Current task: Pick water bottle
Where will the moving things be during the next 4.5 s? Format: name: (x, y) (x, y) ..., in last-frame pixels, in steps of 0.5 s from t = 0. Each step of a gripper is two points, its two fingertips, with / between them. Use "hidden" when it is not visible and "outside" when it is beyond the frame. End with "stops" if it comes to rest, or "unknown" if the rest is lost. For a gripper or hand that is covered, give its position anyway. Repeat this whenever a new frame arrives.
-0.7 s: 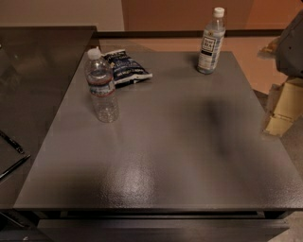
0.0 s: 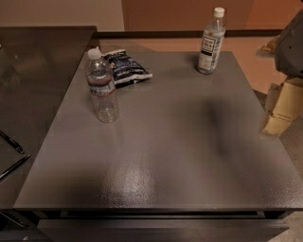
clear water bottle with red and blue label: (102, 86) (102, 86) (102, 86) (102, 86) (102, 86) (102, 86) (102, 86) (99, 88) (99, 84) (100, 73)
robot gripper: (267, 136)/(258, 53) (234, 133)/(228, 53) (201, 130)/(197, 54) (169, 127)/(169, 54) (139, 123)/(143, 55) (116, 123)/(122, 56) (99, 119)/(107, 56) (91, 105)/(99, 65) (89, 91)/(97, 63) (89, 77)/(97, 51)

